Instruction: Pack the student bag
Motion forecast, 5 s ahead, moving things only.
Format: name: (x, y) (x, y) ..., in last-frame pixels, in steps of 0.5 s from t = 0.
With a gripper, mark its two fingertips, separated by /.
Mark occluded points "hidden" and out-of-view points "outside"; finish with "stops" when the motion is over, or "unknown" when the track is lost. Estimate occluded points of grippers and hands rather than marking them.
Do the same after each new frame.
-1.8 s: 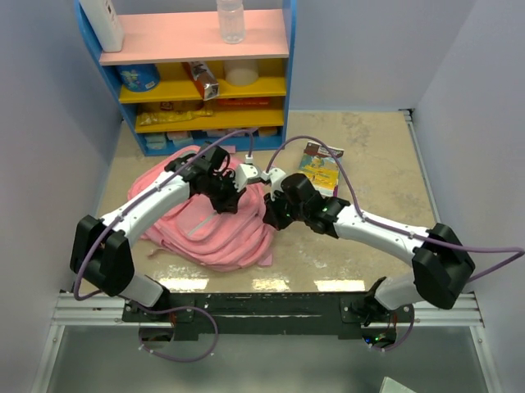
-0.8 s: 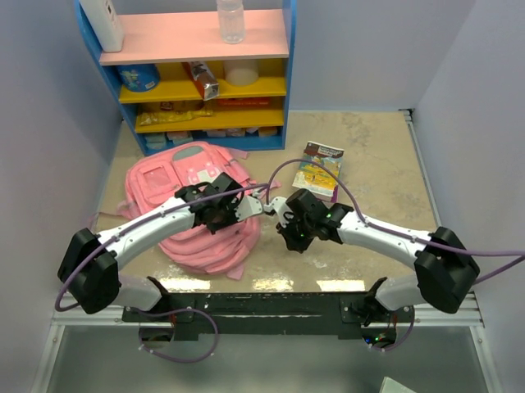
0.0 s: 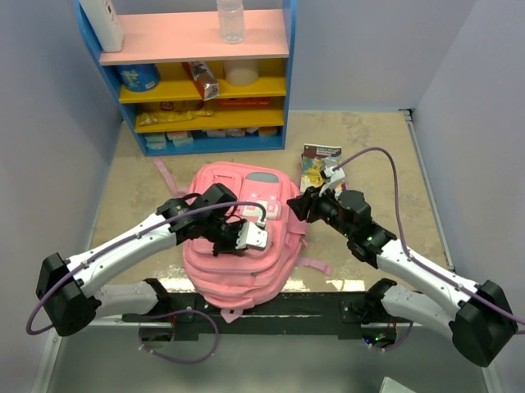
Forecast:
pink backpack: (243, 234) (224, 208) (223, 209) (222, 209) (224, 211) (227, 216) (226, 226) (224, 231) (224, 234) (222, 230) (219, 228)
robot's left gripper: (243, 252)/(243, 253) (238, 221)/(238, 222) (239, 222)/(240, 222) (240, 222)/(240, 223) (242, 224)/(243, 224) (244, 229)/(244, 230) (238, 247)/(238, 248) (230, 251)/(229, 251) (222, 248)/(222, 248) (221, 240)/(221, 241) (217, 236)/(216, 236)
robot's right gripper: (287, 202)/(295, 198) (261, 247)/(271, 241) (249, 243)/(261, 236) (253, 242)/(256, 241) (263, 241)/(264, 241) (277, 229)/(278, 228) (276, 220)/(276, 219) (268, 209)/(276, 205) (287, 208)/(297, 205) (278, 245)/(288, 240) (281, 239)/(289, 235)

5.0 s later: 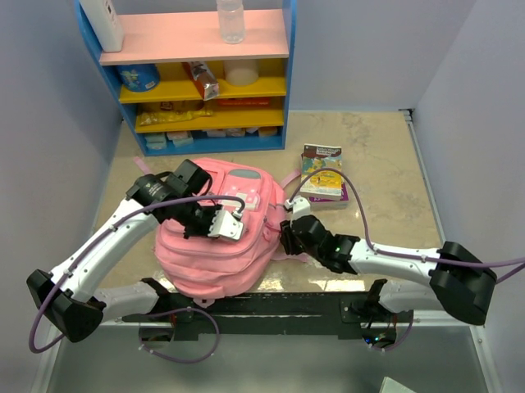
robot's right gripper: (281, 240)/(289, 236) (276, 247)/(286, 241) (275, 237)/(276, 236) (275, 240)/(279, 238) (271, 240)/(282, 236) (272, 234)/(279, 231) (274, 230)/(274, 230) (279, 231)/(279, 231) (274, 242)/(286, 237) (270, 245)/(283, 237) (267, 239)/(280, 230)

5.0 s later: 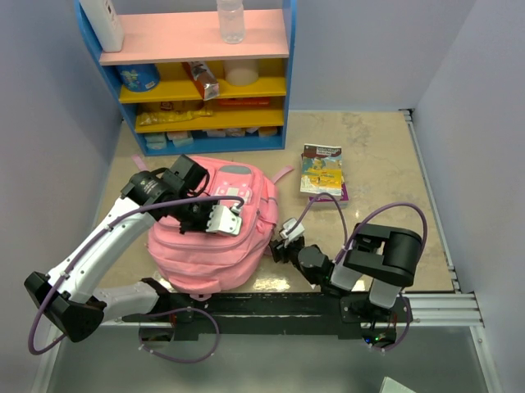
pink backpack: (212, 223) (212, 223) (215, 224) (218, 221) (223, 215) (227, 214) (232, 211) (238, 206) stops
robot's left gripper: (211, 229)/(211, 229) (211, 229)/(211, 229) (211, 229)/(211, 230) (212, 231)/(212, 232) (208, 225)/(208, 226) (210, 230)/(210, 230) (207, 219)/(207, 219) (217, 210)/(218, 211) stops
robot's right gripper: (266, 239)/(279, 230) (269, 231)/(276, 227) (271, 228)/(272, 228) (274, 227)/(275, 227) (275, 245)/(276, 245) (271, 260)/(272, 260) (262, 265)/(263, 264) (229, 282)/(242, 264) (262, 256)/(274, 249) (272, 249)/(285, 243) (274, 242)/(285, 237)

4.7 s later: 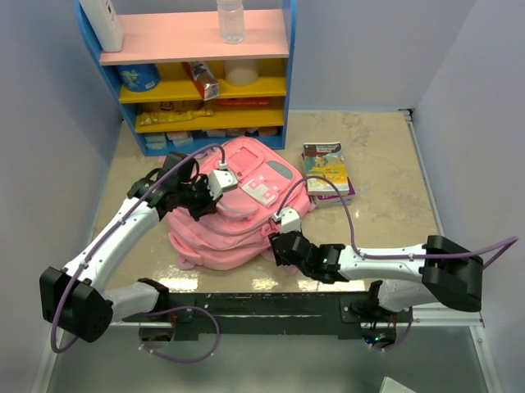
pink backpack: (235, 204) (234, 204) (233, 204) (234, 204) (234, 205) (234, 204) (232, 203) (211, 208) (195, 221) stops
robot's left gripper: (215, 208)/(215, 209) (214, 209)/(214, 210) (212, 208)/(212, 209) (213, 208)/(213, 208) (212, 209)/(213, 210) (209, 206)/(209, 206) (204, 201)/(205, 202) (204, 210)/(205, 210) (225, 192)/(230, 206) (231, 172)/(234, 185) (237, 161)/(235, 180)
robot's right gripper: (274, 248)/(286, 242) (271, 245)/(282, 239) (271, 245)/(277, 242) (274, 245)/(275, 245) (268, 255)/(268, 255) (252, 252)/(252, 251) (247, 257)/(248, 257) (250, 230)/(250, 230) (253, 221)/(253, 221) stops

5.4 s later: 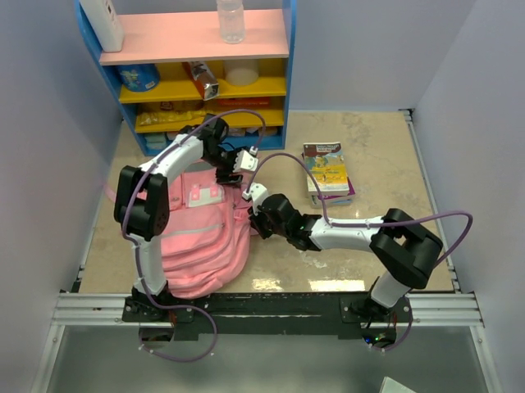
pink backpack: (192, 227) (194, 227) (196, 226) (199, 227) (200, 226) (189, 225) (181, 229) (187, 234) stops
robot's left gripper: (244, 169)/(240, 186) (245, 180)/(243, 186) (245, 181)/(245, 181) (244, 179)/(244, 179) (230, 174)/(230, 174) (205, 167)/(205, 167) (179, 177)/(179, 177) (168, 176)/(170, 181) (223, 181)/(219, 195) (237, 185)/(232, 197) (244, 201)/(243, 203)
robot's right gripper: (252, 223)/(253, 223) (253, 224)/(253, 224) (257, 224)/(258, 224) (263, 224)/(263, 224) (262, 230)/(262, 230) (263, 232)/(263, 232) (262, 225)/(262, 225) (265, 220)/(266, 220) stops

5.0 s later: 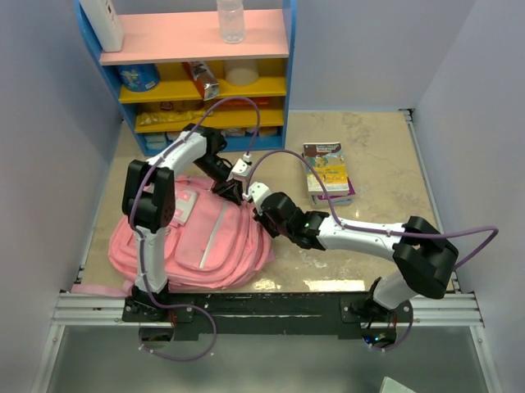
robot's left gripper: (244, 200)/(242, 203) (242, 197)/(242, 197) (232, 195)/(232, 195) (219, 181)/(219, 181) (215, 167)/(215, 175) (250, 192)/(246, 200) (251, 194)/(246, 203) (248, 192)/(245, 200) (254, 196)/(247, 211) (255, 207)/(255, 208) (260, 200)/(260, 201)
robot's right gripper: (264, 220)/(265, 220) (267, 219)/(268, 218) (264, 219)/(264, 219) (266, 221)/(266, 221) (262, 215)/(263, 214) (263, 217)/(263, 217) (263, 217)/(263, 216) (265, 215)/(265, 215) (265, 216)/(265, 215) (265, 217)/(266, 216) (274, 214)/(274, 213)

